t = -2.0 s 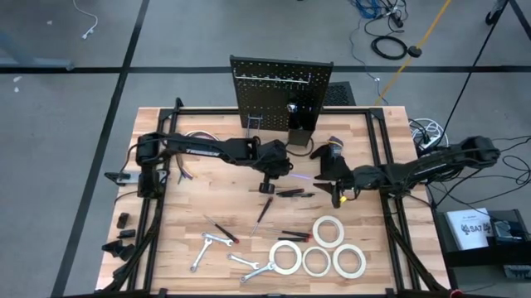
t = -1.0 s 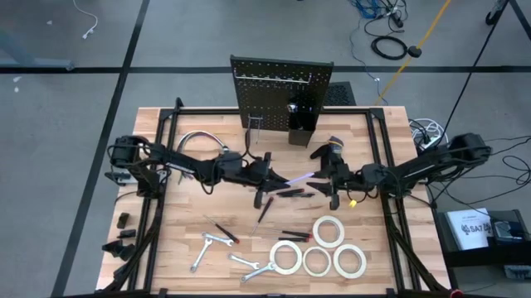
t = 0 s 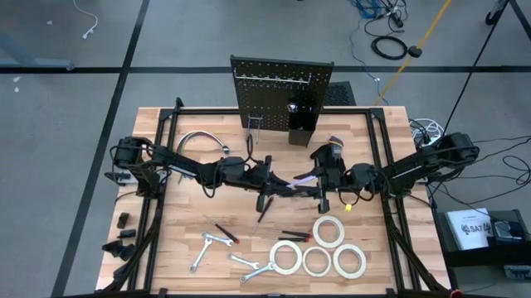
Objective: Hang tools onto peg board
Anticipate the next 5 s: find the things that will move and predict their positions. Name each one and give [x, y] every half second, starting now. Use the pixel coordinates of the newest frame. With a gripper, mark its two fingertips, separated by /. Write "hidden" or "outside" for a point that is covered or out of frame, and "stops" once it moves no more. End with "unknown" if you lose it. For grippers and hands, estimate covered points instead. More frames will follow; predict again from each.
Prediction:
purple pen: [301, 180] [301, 180] [298, 179] [295, 178] [294, 179] [295, 177] [295, 175] [294, 164] [298, 133] [300, 117] [298, 120]
robot's left gripper: [291, 188]/[291, 189] [291, 186]/[291, 188] [284, 183]/[284, 191] [288, 169]/[289, 179] [290, 170]/[291, 180] [299, 171]/[300, 180] [298, 173]/[298, 177] [295, 165]/[295, 166] [302, 125]/[302, 126] [305, 108]/[306, 109] [300, 107]/[304, 112]
robot's right gripper: [294, 186]/[293, 178] [294, 182]/[294, 181] [292, 183]/[292, 182] [287, 183]/[287, 182] [287, 183]/[287, 181] [287, 181]/[287, 180] [287, 181]/[287, 180] [297, 185]/[298, 174] [317, 178]/[319, 167] [321, 175]/[323, 164] [321, 175]/[323, 165]

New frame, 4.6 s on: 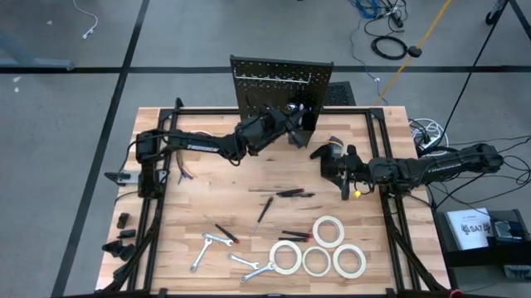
black-handled screwdriver: [285, 193] [285, 193] [285, 193] [285, 193] [285, 193] [285, 193] [285, 193] [285, 193] [278, 187] [261, 174] [245, 160]
robot's left gripper: [305, 108]/[305, 109] [297, 105]/[302, 110] [290, 108]/[296, 114] [269, 169]/[271, 178] [246, 205]/[247, 212] [245, 215]/[245, 224] [259, 235]/[257, 243] [268, 203]/[268, 211] [274, 195]/[274, 203] [284, 193]/[284, 200] [295, 188]/[295, 195]
robot's right gripper: [321, 175]/[323, 165] [321, 175]/[323, 165] [321, 181]/[322, 171] [319, 198]/[317, 187] [302, 215]/[300, 203] [294, 216]/[295, 205] [304, 209]/[306, 198] [307, 198]/[308, 188] [311, 196]/[312, 192] [315, 197]/[315, 197] [314, 199]/[314, 198]

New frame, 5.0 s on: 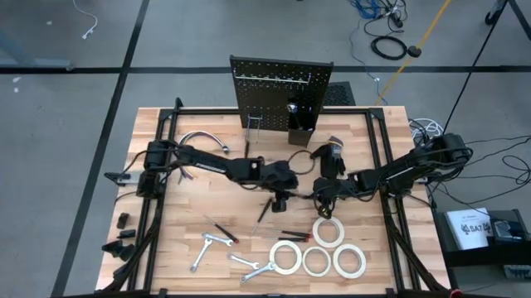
black pen: [298, 195] [298, 196] [297, 196] [297, 196] [304, 185] [309, 176] [309, 173] [305, 171] [302, 155] [299, 139] hidden
robot's left gripper: [295, 188]/[295, 195] [294, 191]/[294, 198] [292, 190]/[291, 196] [290, 193]/[290, 194] [301, 184]/[301, 185] [310, 179]/[310, 180] [308, 176]/[309, 177] [306, 171]/[307, 172] [307, 174]/[307, 175] [302, 134]/[302, 135] [305, 116]/[306, 116]
robot's right gripper: [314, 199]/[314, 198] [314, 199]/[314, 199] [313, 199]/[313, 199] [314, 200]/[315, 199] [323, 186]/[324, 183] [330, 171]/[330, 170] [327, 162]/[327, 162] [311, 160]/[311, 160] [310, 161]/[310, 161] [323, 158]/[323, 158] [323, 157]/[323, 157]

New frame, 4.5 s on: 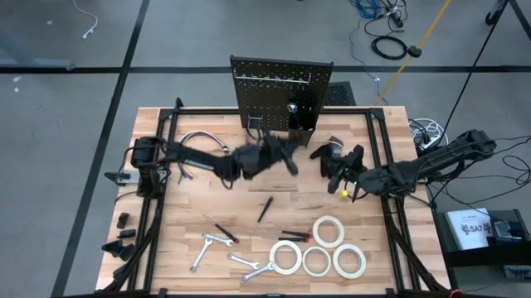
robot's left gripper: [302, 134]/[302, 135] [305, 116]/[306, 116] [307, 115]/[308, 116] [305, 114]/[306, 115] [302, 111]/[308, 117] [300, 146]/[304, 155] [250, 181]/[252, 190] [267, 199]/[270, 206] [266, 196]/[270, 202] [267, 200]/[271, 206] [268, 202]/[269, 204]
robot's right gripper: [323, 158]/[323, 158] [323, 157]/[323, 157] [323, 157]/[323, 157] [323, 157]/[323, 157] [321, 160]/[321, 160] [319, 164]/[319, 164] [314, 175]/[314, 175] [304, 195]/[304, 190] [303, 194]/[304, 183] stops

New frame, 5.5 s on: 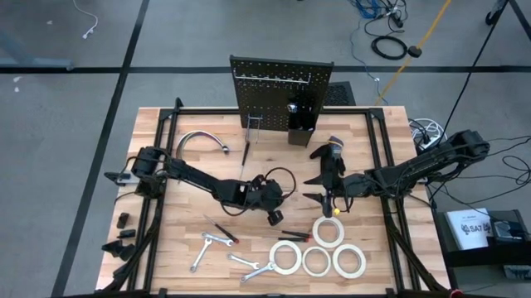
black screwdriver with red cap: hidden [282, 190] [291, 189] [296, 191] [299, 190] [298, 189] stops
robot's left gripper: [282, 198]/[283, 199] [289, 185]/[290, 186] [298, 188]/[298, 189] [302, 189]/[302, 190] [304, 186]/[304, 188] [304, 187]/[305, 188] [300, 183]/[301, 192] [299, 180]/[300, 190] [300, 184]/[300, 191] [300, 187]/[300, 189] [300, 184]/[300, 186]

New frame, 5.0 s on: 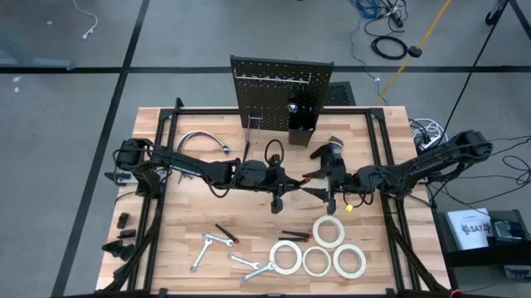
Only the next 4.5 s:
black screwdriver with red cap: [296, 185] [299, 151] [302, 124] [304, 115] [304, 118] [303, 129] stops
robot's left gripper: [300, 184]/[300, 186] [303, 147]/[304, 149] [309, 119]/[310, 121] [309, 109]/[310, 110] [307, 111]/[308, 112] [301, 108]/[306, 114] [300, 119]/[304, 127] [283, 150]/[286, 159] [264, 193]/[265, 201] [241, 227]/[241, 236]
robot's right gripper: [302, 188]/[303, 176] [320, 178]/[323, 163] [321, 170]/[326, 156] [321, 165]/[326, 151] [320, 164]/[326, 150] [320, 166]/[325, 152] [320, 167]/[325, 153] [316, 178]/[318, 163] [301, 188]/[302, 174] [289, 227]/[288, 212]

